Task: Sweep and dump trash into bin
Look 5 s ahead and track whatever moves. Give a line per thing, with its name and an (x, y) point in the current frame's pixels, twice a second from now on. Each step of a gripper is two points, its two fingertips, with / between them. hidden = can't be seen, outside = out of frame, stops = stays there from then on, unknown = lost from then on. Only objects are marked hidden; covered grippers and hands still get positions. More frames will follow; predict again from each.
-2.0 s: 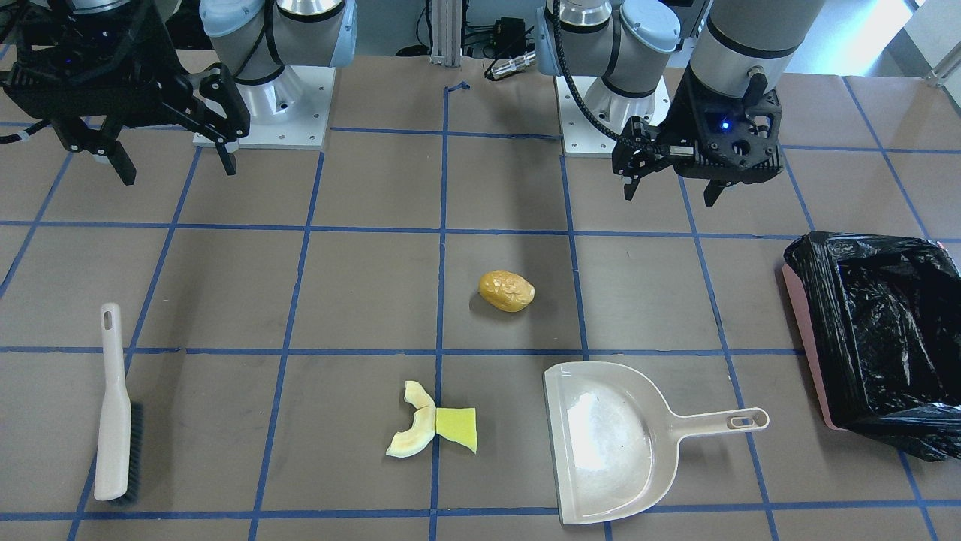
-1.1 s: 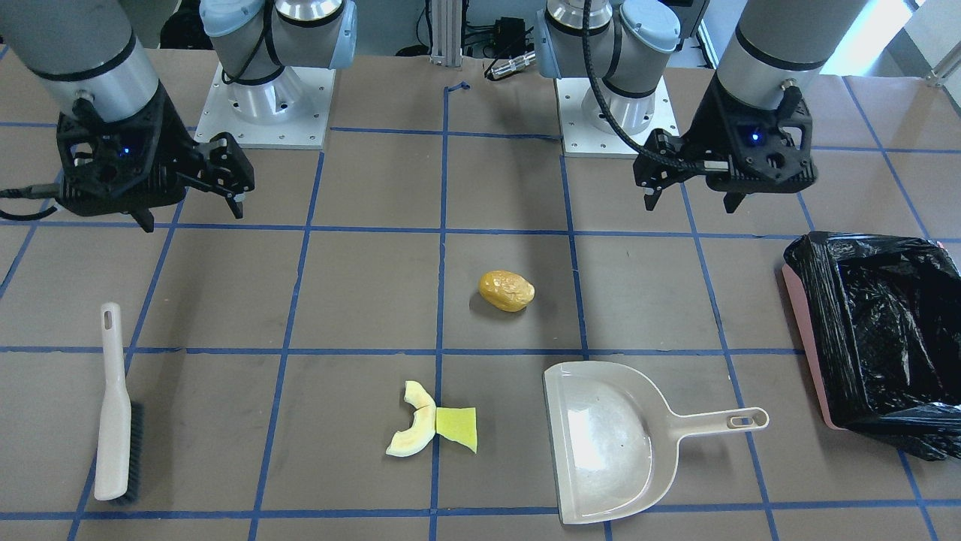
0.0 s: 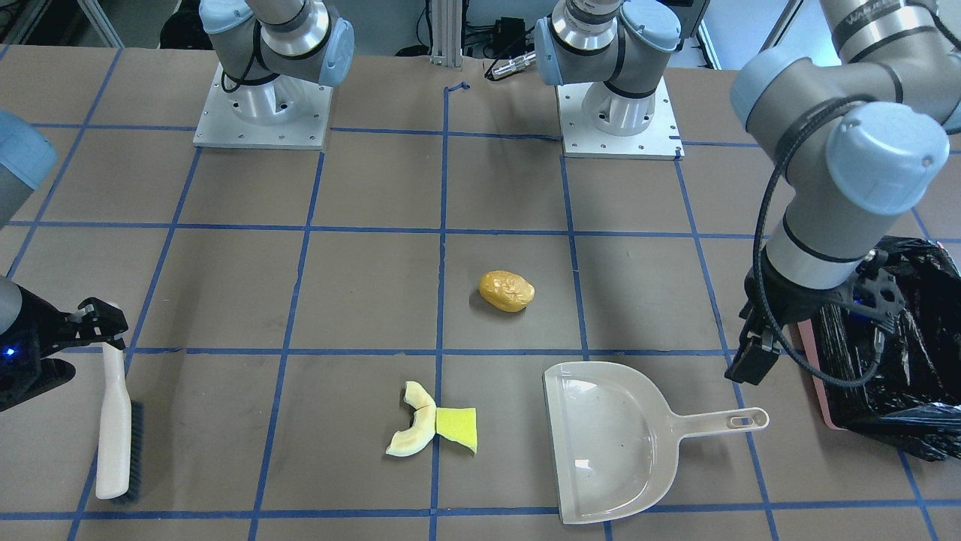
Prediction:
white hand brush: (116, 412) (116, 412) (116, 412) (116, 412) (116, 412) (117, 412) (124, 411) (184, 402) (244, 393) (307, 393) (372, 399)
beige plastic dustpan: (622, 439) (622, 439) (622, 439) (621, 438) (619, 434) (616, 429) (611, 426) (581, 430) (551, 434) (538, 436) (535, 436)
curved pale croissant: (414, 421) (414, 421) (414, 421) (414, 421) (414, 421) (414, 421) (414, 421) (412, 421) (409, 421) (420, 422) (440, 424)
robot's left gripper: (746, 322)/(733, 377) (739, 399)/(738, 460) (722, 409)/(723, 469) (718, 400)/(720, 460) (712, 406)/(713, 449) (708, 418)/(708, 440) (703, 418)/(704, 441) (658, 407)/(658, 429) (625, 406)/(629, 428) (618, 408)/(622, 429) (616, 410)/(620, 432)
robot's right gripper: (119, 345)/(49, 377) (129, 347)/(69, 373) (145, 325)/(92, 347) (142, 324)/(95, 342) (139, 329)/(100, 342) (128, 334)/(104, 342) (117, 336)/(99, 340) (140, 336)/(120, 339) (245, 314)/(226, 312) (337, 309)/(321, 306) (392, 321)/(376, 318)

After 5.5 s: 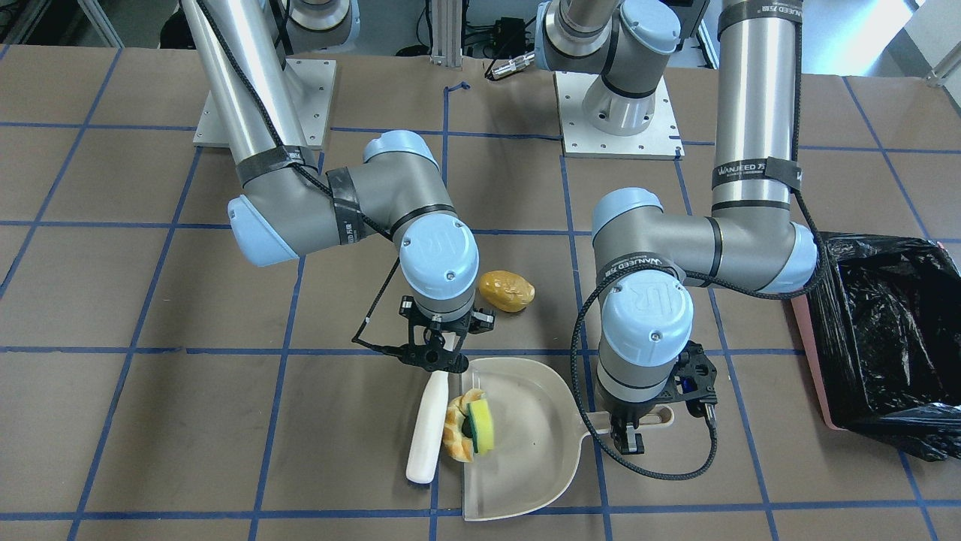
white hand brush: (432, 404) (471, 411) (420, 400) (391, 356) (373, 303) (407, 281) (453, 270) (494, 282) (534, 294) (532, 303) (452, 325)
beige plastic dustpan: (533, 436) (533, 436) (533, 424) (565, 387) (607, 342) (609, 314) (602, 293) (601, 294) (600, 294) (599, 295) (609, 294)
yellow-brown potato: (506, 290) (506, 290) (506, 290) (506, 290) (506, 290) (506, 290) (509, 291) (539, 304) (569, 316) (576, 323) (582, 327)
curved pale croissant: (458, 425) (497, 435) (497, 423) (527, 387) (568, 344) (574, 319) (571, 300) (579, 297) (587, 294) (589, 293) (596, 293)
yellow and green sponge: (479, 425) (515, 435) (522, 423) (559, 393) (607, 359) (612, 333) (607, 311) (612, 307) (617, 304) (618, 302) (629, 303)
robot's left gripper: (615, 412)/(619, 433) (615, 413)/(618, 435) (616, 404)/(619, 426) (653, 388)/(657, 410) (701, 339)/(703, 360) (687, 296)/(689, 314) (679, 281)/(681, 298) stops
robot's right gripper: (454, 328)/(439, 325) (502, 328)/(485, 325) (442, 317)/(425, 316) (386, 263)/(368, 260) (382, 222)/(366, 218) (438, 198)/(424, 194) (471, 202)/(457, 199) (511, 216)/(498, 213) (557, 229)/(543, 227) (552, 237)/(537, 235) (491, 240)/(476, 239)

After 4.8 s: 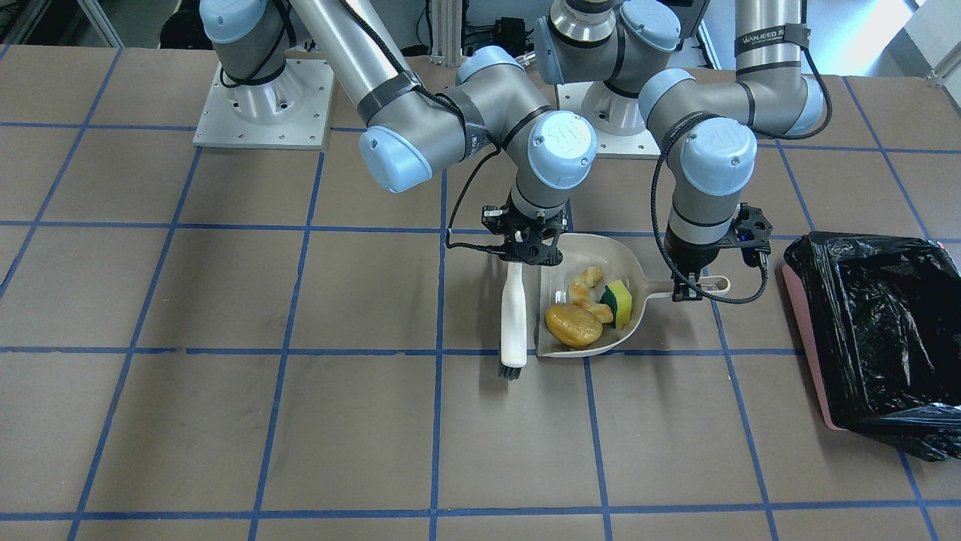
white hand brush: (514, 307) (380, 346) (247, 386) (178, 402) (129, 410) (92, 415) (96, 410) stops
beige plastic dustpan: (599, 295) (621, 293) (643, 292) (731, 279) (841, 262) (928, 256) (940, 285) (952, 313) hidden hidden hidden
yellow-brown potato: (572, 325) (593, 329) (615, 334) (712, 319) (834, 299) (930, 287) (939, 306) (948, 325) (914, 331) (863, 331) (849, 330)
curved pale croissant: (587, 293) (607, 292) (627, 292) (718, 277) (832, 258) (919, 243) hidden hidden hidden (916, 349) (916, 349)
yellow and green sponge: (617, 302) (642, 304) (667, 306) (758, 294) (871, 276) (958, 263) hidden hidden hidden (871, 373) hidden
robot's left gripper: (676, 283)/(678, 300) (673, 287)/(676, 304) (720, 282)/(724, 302) (842, 276)/(850, 297) outside outside outside outside outside outside outside
robot's right gripper: (520, 238)/(506, 237) (428, 254)/(412, 253) (279, 289)/(259, 288) (168, 323)/(148, 323) (122, 343)/(104, 343) (126, 333)/(108, 333) (134, 327)/(116, 326) (134, 327)/(116, 326) (141, 332)/(97, 331) (140, 335)/(78, 334) (120, 331)/(51, 329)

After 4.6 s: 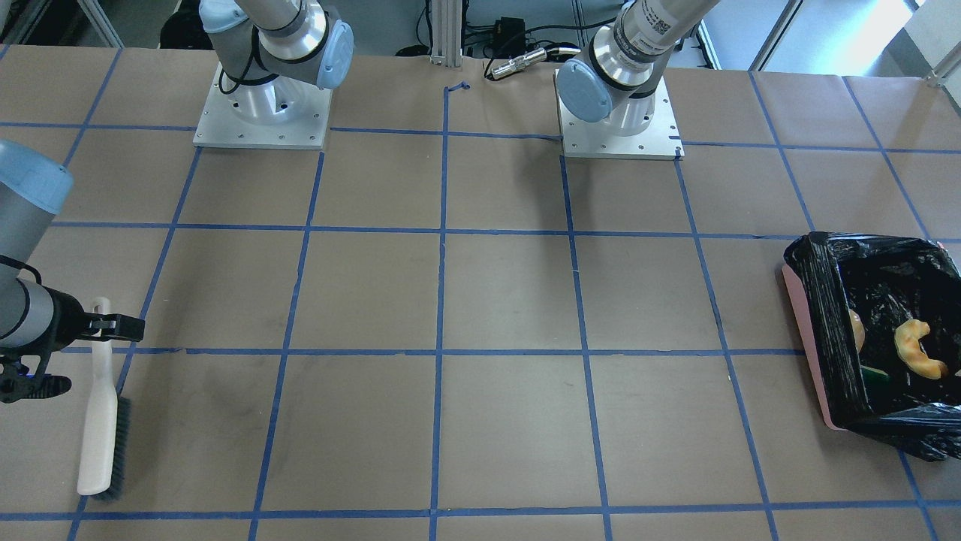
robot's right gripper: (137, 335)/(74, 334) (114, 322)/(43, 320) (121, 237)/(37, 235) (211, 186)/(121, 180) (256, 185)/(170, 180) (262, 186)/(178, 182) (276, 187)/(192, 188) stops

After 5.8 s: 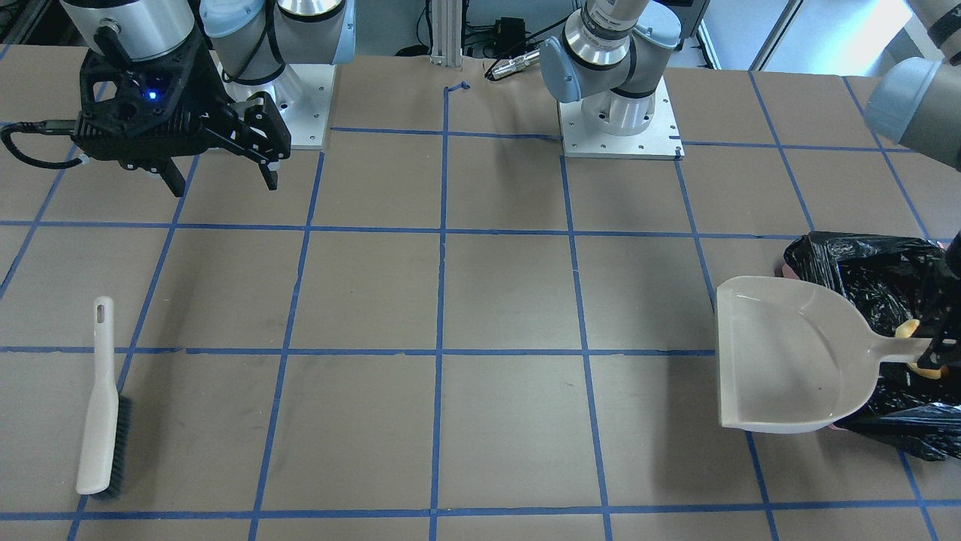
beige plastic dustpan: (805, 353) (711, 399) (649, 426) (621, 436) (627, 429) (631, 426) (632, 437) (631, 444) (630, 449) (630, 443) (629, 439)
robot's left gripper: (918, 346)/(926, 368) (814, 382)/(822, 405) (742, 417)/(748, 441) (716, 427)/(718, 450) (725, 429)/(723, 450) (725, 437)/(725, 458) (728, 447)/(728, 469) (725, 450)/(726, 472) (723, 450)/(726, 472) (724, 444)/(726, 466) (719, 433)/(721, 455)

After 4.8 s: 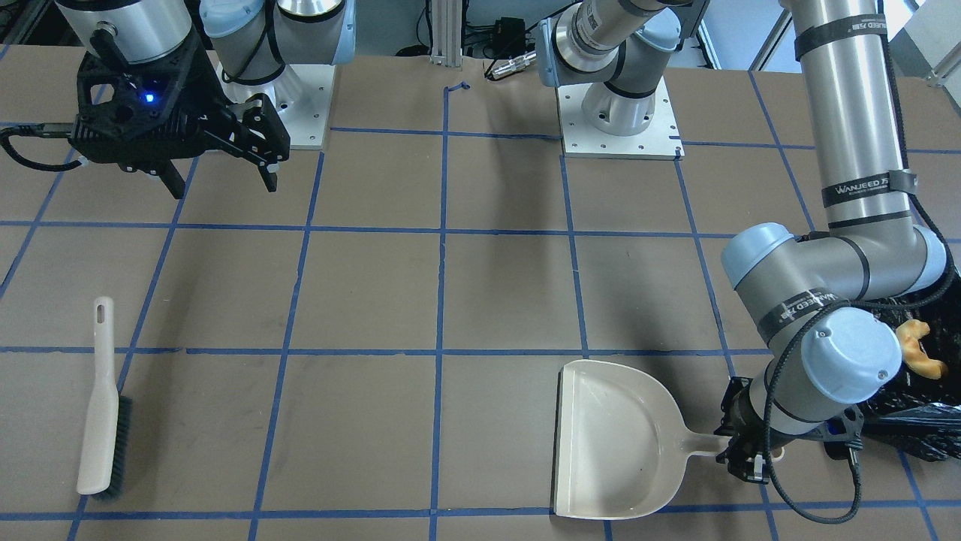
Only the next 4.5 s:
robot's left gripper: (721, 438)/(723, 460) (721, 431)/(723, 453) (725, 427)/(729, 459) (718, 397)/(719, 439) (731, 339)/(710, 389) (709, 330)/(662, 361) (665, 300)/(603, 311) (698, 248)/(625, 248) (700, 215)/(627, 214) (700, 210)/(626, 209)

